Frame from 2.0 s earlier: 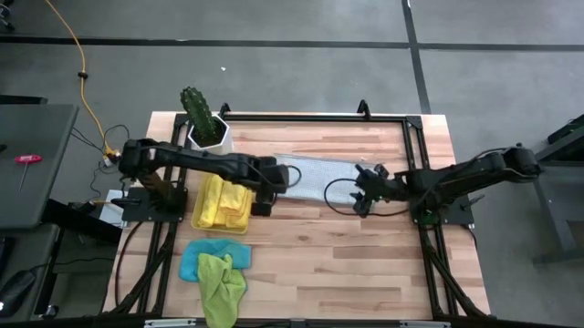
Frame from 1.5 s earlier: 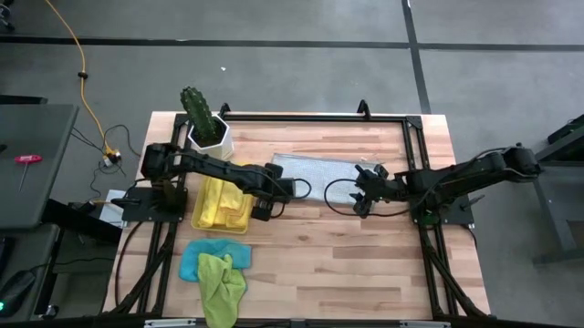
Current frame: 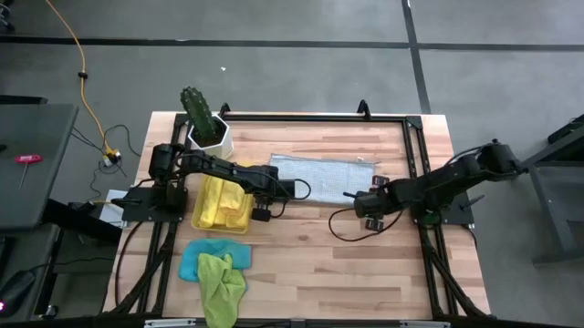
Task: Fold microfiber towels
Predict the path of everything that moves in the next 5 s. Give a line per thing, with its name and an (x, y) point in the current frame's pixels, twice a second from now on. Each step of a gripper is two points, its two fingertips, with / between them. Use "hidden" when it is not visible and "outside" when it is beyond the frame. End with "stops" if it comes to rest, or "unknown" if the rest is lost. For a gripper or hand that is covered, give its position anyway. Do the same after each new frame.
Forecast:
light grey microfiber towel: (323, 179) (321, 190) (320, 198) (320, 196) stops
robot's left gripper: (267, 197)/(267, 197) (264, 203)/(264, 204) (264, 215)/(264, 215) (266, 189)/(266, 189) (269, 183)/(269, 183) (265, 181)/(265, 181) (267, 178)/(267, 179) (266, 172)/(267, 175) (267, 170)/(269, 179) (276, 182)/(277, 188) (277, 185)/(277, 189)
robot's right gripper: (368, 208)/(369, 201) (373, 210)/(373, 209) (375, 220)/(375, 220) (378, 200)/(378, 200) (377, 193)/(377, 193) (373, 187)/(373, 187) (372, 186)/(372, 186) (370, 185)/(374, 182) (369, 185)/(376, 178) (358, 194)/(364, 186) (346, 199)/(351, 191)

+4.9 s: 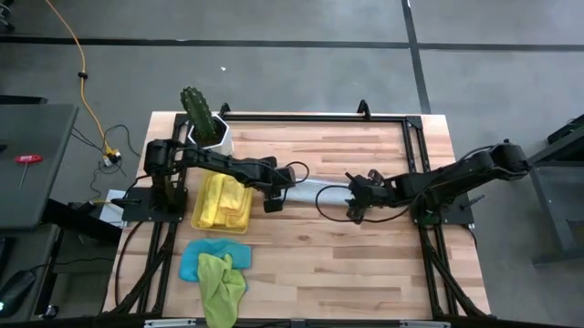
light grey microfiber towel: (319, 191) (321, 191) (328, 186) (333, 183) (333, 183) (330, 180) (327, 177) stops
robot's left gripper: (277, 185)/(277, 189) (279, 183)/(279, 188) (289, 170)/(289, 175) (291, 153)/(292, 158) (291, 184)/(291, 185) (289, 189)/(289, 189) (283, 177)/(283, 177) (284, 177)/(284, 177) (285, 177)/(285, 177) (294, 178)/(294, 178) (292, 180)/(292, 180)
robot's right gripper: (346, 200)/(351, 191) (349, 196)/(356, 189) (366, 185)/(374, 178) (370, 160)/(380, 155) (360, 169)/(368, 163) (367, 174)/(376, 168) (376, 179)/(386, 176) (375, 177)/(385, 175) (382, 177)/(384, 176) (395, 174)/(396, 174) (386, 168)/(386, 168)

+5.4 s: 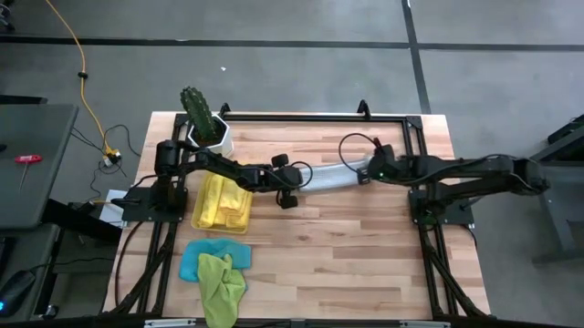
robot's left gripper: (295, 182)/(295, 182) (296, 183)/(296, 183) (296, 183)/(296, 183) (296, 182)/(296, 182) (296, 182)/(296, 182) (296, 180)/(296, 180) (284, 172)/(284, 172) (300, 190)/(300, 190) (304, 190)/(304, 190) (299, 181)/(299, 181) (293, 170)/(293, 170)
robot's right gripper: (368, 166)/(368, 166) (337, 173)/(337, 172) (315, 179)/(315, 179) (311, 179)/(311, 179) (310, 180)/(310, 180) (305, 177)/(311, 173) (317, 165)/(325, 159) (336, 176)/(346, 169) (337, 181)/(345, 175) (337, 181)/(345, 175) (340, 164)/(349, 159)

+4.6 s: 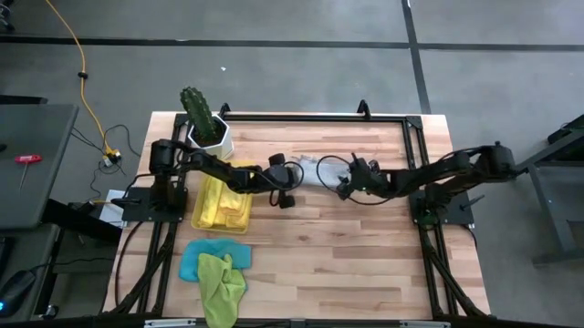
light grey microfiber towel: (323, 171) (322, 172) (322, 172) (322, 172) (322, 172) (322, 172) (321, 172) (314, 172) (301, 184) (270, 246) (252, 239)
robot's left gripper: (298, 179)/(298, 179) (292, 168)/(292, 168) (268, 173)/(268, 173) (249, 171)/(249, 171) (249, 170)/(249, 170) (249, 169)/(249, 169) (249, 169)/(249, 169) (240, 179)/(240, 179) (224, 187)/(224, 187) stops
robot's right gripper: (338, 177)/(347, 171) (340, 164)/(348, 160) (338, 168)/(346, 162) (339, 165)/(347, 160) (347, 170)/(356, 167) (343, 174)/(353, 172) (338, 178)/(347, 177) (335, 174)/(335, 174) (304, 176)/(304, 176) (276, 237)/(276, 237) (242, 238)/(242, 238)

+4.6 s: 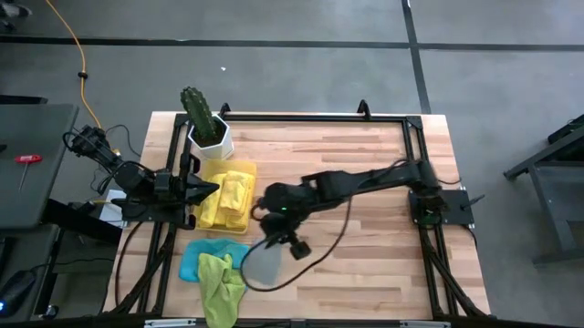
light grey microfiber towel: (264, 261) (250, 234) (236, 207) (230, 195) stops
robot's left gripper: (219, 187)/(219, 187) (220, 187)/(220, 187) (219, 187)/(219, 187) (219, 187)/(219, 187) (219, 187)/(219, 187) (220, 187)/(220, 187) (226, 194)/(226, 194) (252, 188)/(253, 193) (241, 235)/(241, 249) (225, 258)/(226, 271) (227, 260)/(228, 266)
robot's right gripper: (268, 244)/(268, 244) (241, 225)/(241, 225) (234, 188)/(234, 188) (240, 173)/(240, 172) (241, 169)/(242, 162) (258, 157)/(260, 144) (304, 164)/(307, 151) (323, 173)/(328, 160) stops

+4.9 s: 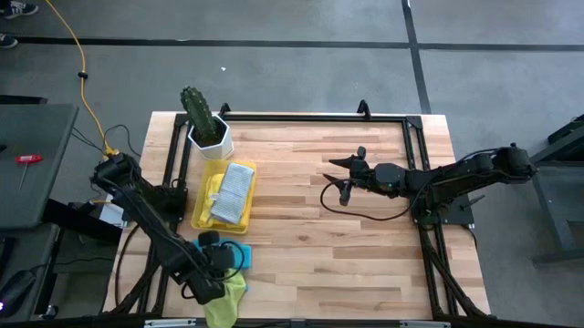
green microfiber towel: (221, 289) (221, 289) (221, 289) (221, 289) (228, 279) (281, 235) (309, 204) (305, 206) (305, 225) stops
robot's left gripper: (225, 260)/(226, 270) (245, 245)/(245, 246) (226, 253)/(226, 264) (222, 258)/(224, 270) (231, 263)/(231, 264) (288, 216)/(288, 216) (303, 189)/(303, 189) (307, 234)/(307, 235) (302, 251)/(298, 261) (288, 225)/(287, 238) (282, 211)/(286, 220)

